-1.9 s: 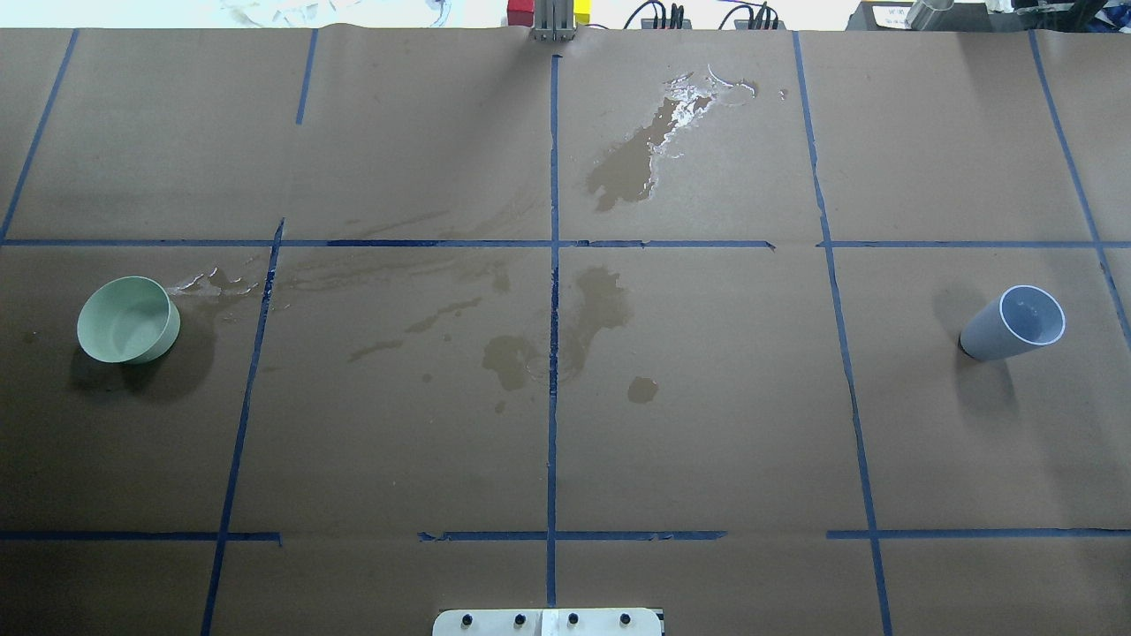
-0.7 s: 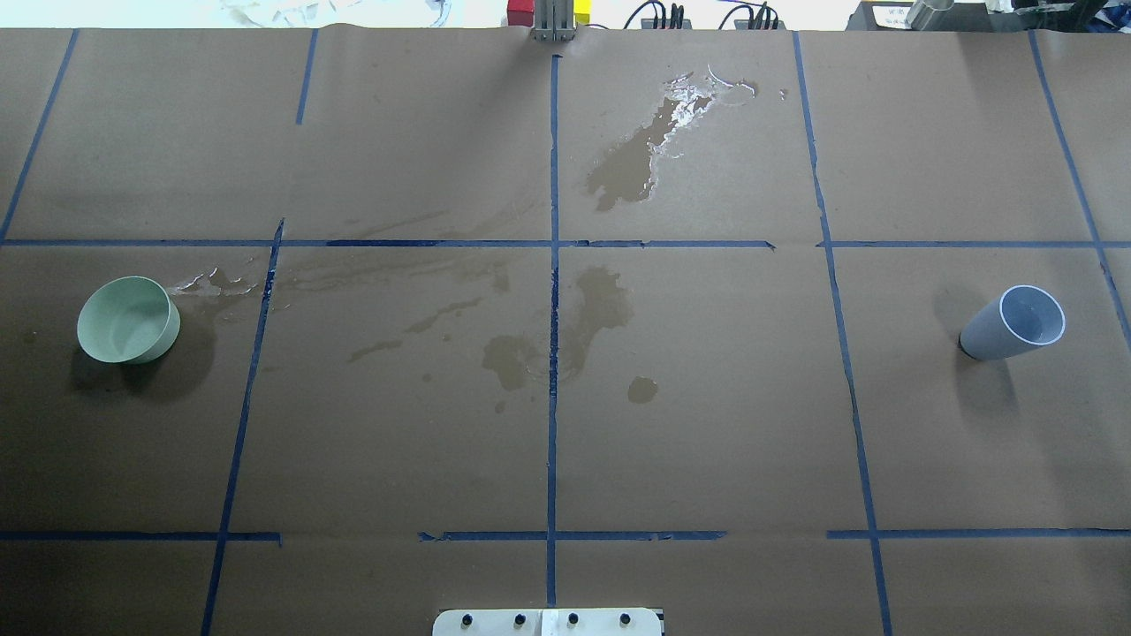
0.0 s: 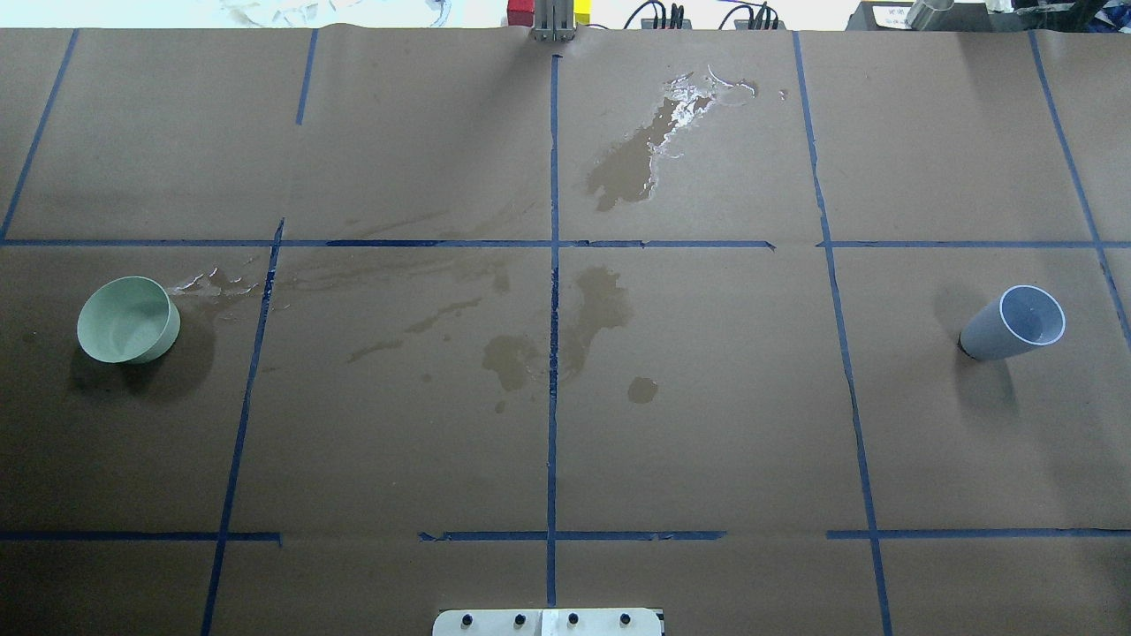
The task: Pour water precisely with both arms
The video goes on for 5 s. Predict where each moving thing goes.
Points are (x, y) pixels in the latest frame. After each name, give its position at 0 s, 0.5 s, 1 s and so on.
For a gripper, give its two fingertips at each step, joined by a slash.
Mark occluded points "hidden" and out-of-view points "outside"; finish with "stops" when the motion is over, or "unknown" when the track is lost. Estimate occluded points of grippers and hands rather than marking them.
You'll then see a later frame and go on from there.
light green bowl: (129, 320) (129, 320) (129, 320) (129, 320) (129, 320) (221, 297) (392, 323) (544, 355) (571, 367) (562, 362) (553, 360)
robot's left gripper: outside outside outside/(39, 334) (35, 335)/(98, 333) (77, 342)/(117, 340) (176, 309)/(177, 309) (367, 323)/(368, 323) (504, 366)/(506, 366) (529, 376)/(531, 376) (517, 367)/(519, 367) (497, 363)/(525, 358)

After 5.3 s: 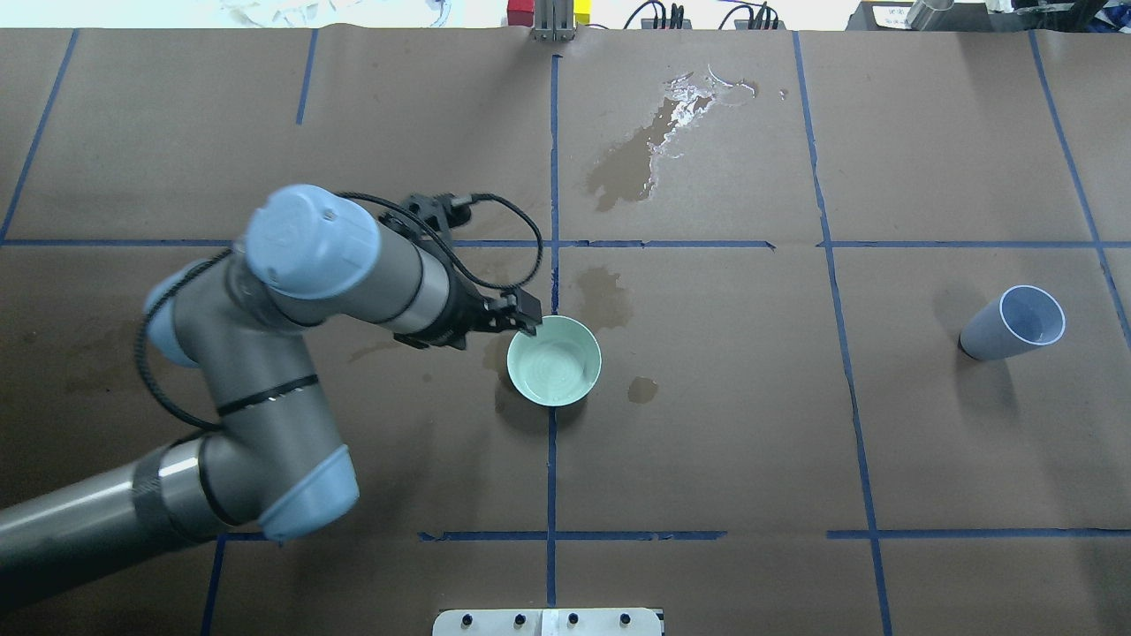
robot's left gripper: (468, 340)/(524, 329) (393, 284)/(459, 265) (377, 274)/(443, 255) (384, 273)/(450, 254) (387, 272)/(452, 253) (384, 271)/(450, 253) (385, 269)/(451, 250) (385, 267)/(452, 248) stops
robot's right gripper: outside outside (1061, 365)/(1121, 351) (1014, 377)/(1078, 366) (1009, 361)/(1076, 357) (1009, 353)/(1082, 351) (1003, 345)/(1075, 346) (988, 341)/(1059, 342) (974, 341)/(1044, 342) (970, 342)/(1038, 342) (962, 341)/(1031, 341)

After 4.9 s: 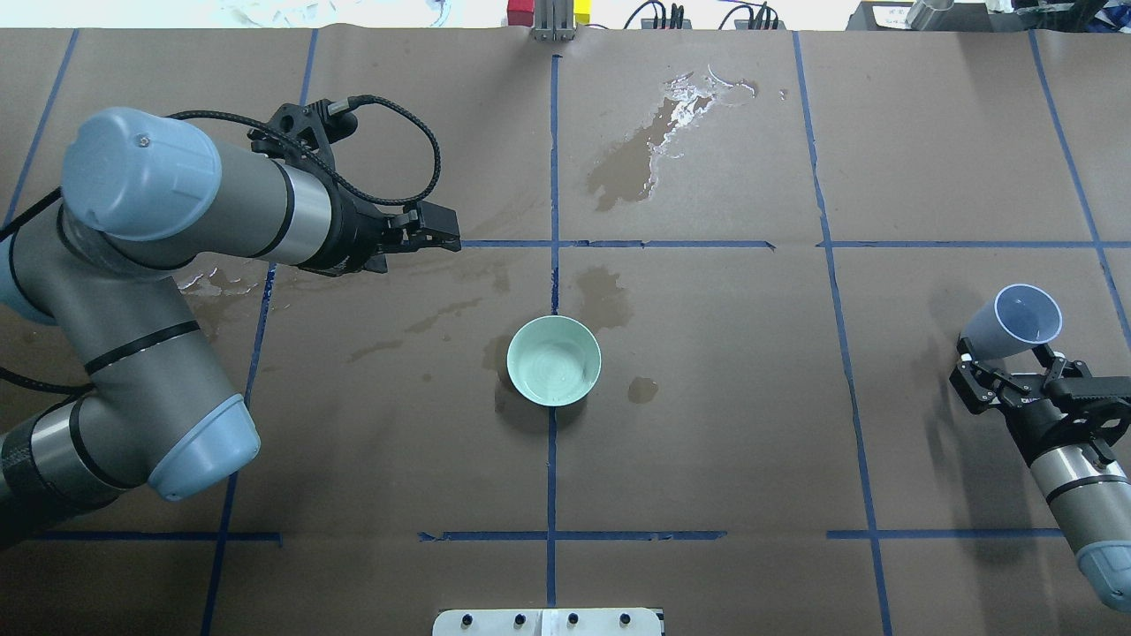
blue cup: (1011, 322) (1011, 322) (1014, 322) (1014, 322) (1014, 322) (1012, 314) (1009, 306) (934, 299) (850, 291) (777, 308) (705, 326)
robot's left gripper: (387, 262)/(454, 242) (384, 260)/(451, 240) (382, 259)/(450, 238) (381, 256)/(449, 235) (382, 255)/(449, 234) (383, 254)/(450, 233) (377, 257)/(445, 236) (374, 258)/(442, 237) (367, 263)/(434, 243) (339, 275)/(406, 258) (327, 277)/(394, 263)
robot's right gripper: (962, 341)/(1030, 341) (967, 336)/(1036, 336) (979, 323)/(1050, 323) (982, 316)/(1053, 317) (977, 312)/(1046, 314) (979, 312)/(1047, 314) (974, 297)/(1034, 299) (912, 268)/(975, 265) (810, 274)/(871, 264) (719, 305)/(780, 290) (665, 323)/(728, 300)

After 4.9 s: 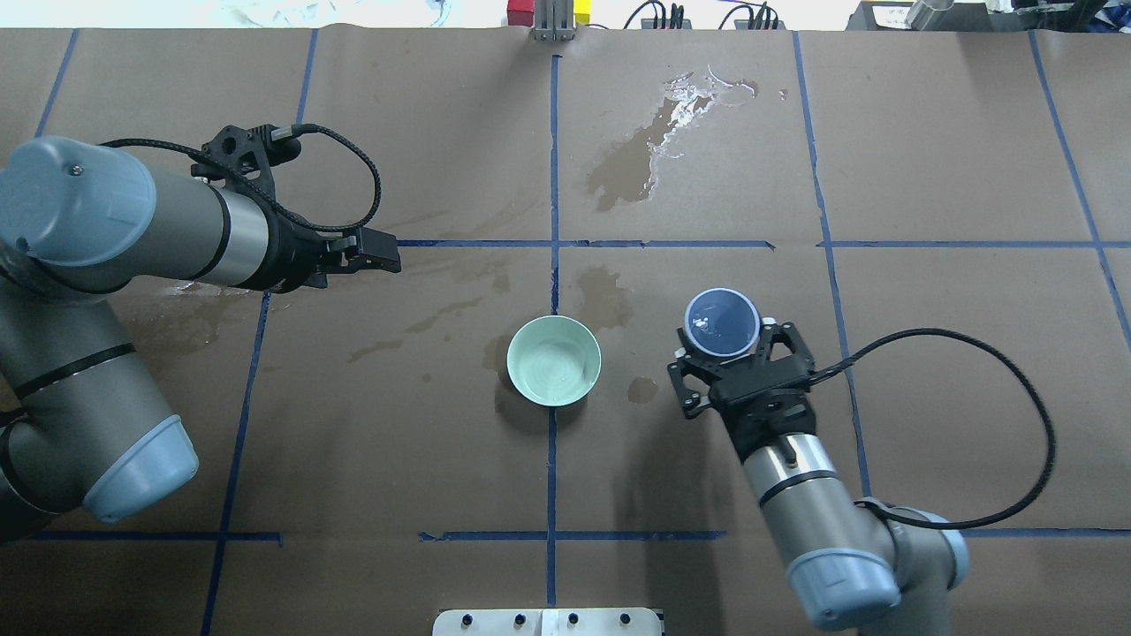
blue cup: (718, 325) (655, 330) (630, 330) (633, 329) (639, 329) (644, 329) (643, 329) (626, 324) (624, 316) (691, 319) (818, 315)
robot's right gripper: (678, 321)/(741, 300) (617, 327)/(680, 301) (594, 327)/(651, 295) (606, 327)/(650, 287) (613, 328)/(648, 286) (615, 330)/(645, 287) (614, 329)/(641, 286) (599, 324)/(640, 284) (588, 312)/(648, 284) (645, 309)/(706, 299) (780, 307)/(836, 302)

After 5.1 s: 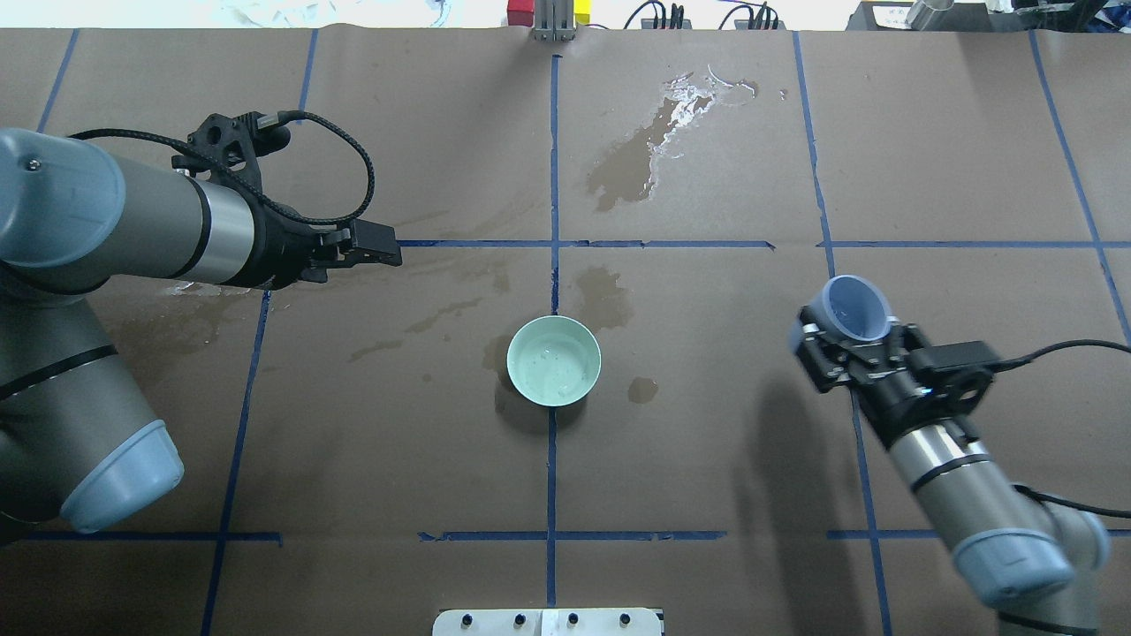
blue cup: (843, 314) (971, 302) (1021, 304) (1028, 308) (1033, 311) (1035, 314) (1033, 317) (1037, 322) (1039, 325) (1031, 327) (1030, 327)
robot's right gripper: (809, 303)/(866, 299) (953, 285)/(1013, 288) (985, 290)/(1046, 295) (994, 296)/(1054, 302) (1000, 300)/(1060, 306) (1003, 302)/(1062, 309) (1002, 303)/(1060, 312) (1004, 307)/(1070, 318) (1012, 322)/(1075, 331) (1002, 327)/(1064, 335) (993, 343)/(1056, 349)

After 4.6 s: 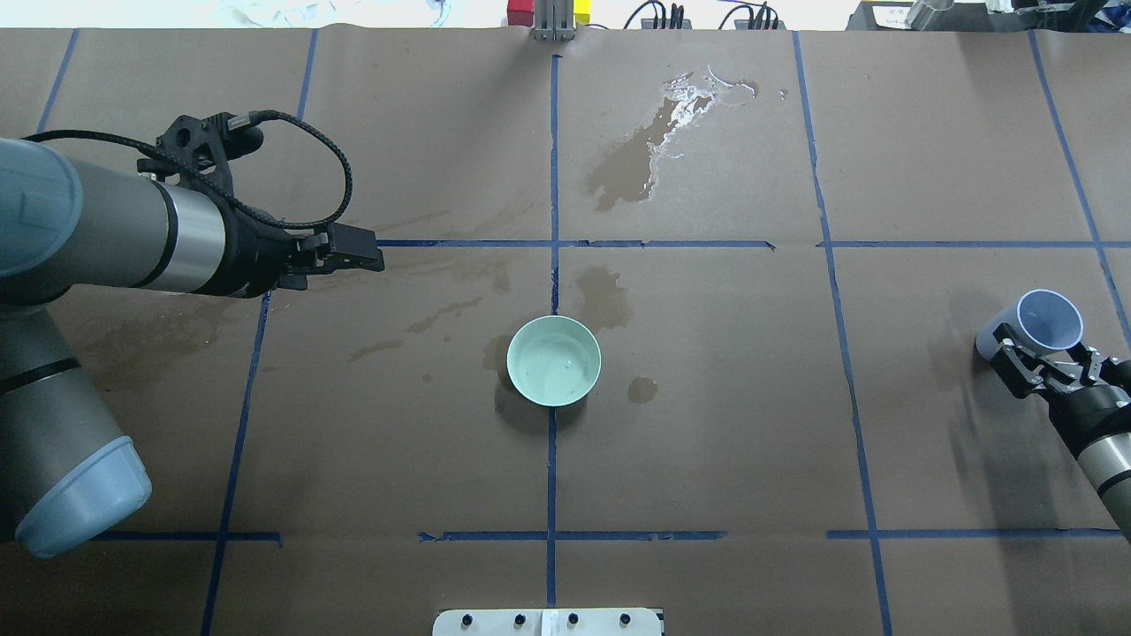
light green bowl: (553, 360) (553, 360) (553, 360) (553, 360) (553, 360) (553, 360) (553, 360) (553, 360) (527, 351) (478, 333) (429, 316)
robot's left gripper: (309, 278)/(378, 261) (308, 278)/(378, 261) (308, 279)/(378, 262) (308, 280)/(378, 262) (324, 292)/(395, 276) (400, 333)/(470, 320) (456, 360)/(523, 347) (476, 382)/(536, 370) (505, 387)/(524, 383) (493, 351)/(495, 351) (397, 319)/(399, 319)
robot's right gripper: (1000, 328)/(1062, 336) (993, 346)/(1056, 352) (1009, 371)/(1073, 374) (1026, 396)/(1091, 395) (1038, 418)/(1105, 412) (1072, 415)/outside (1119, 398)/outside outside outside outside outside

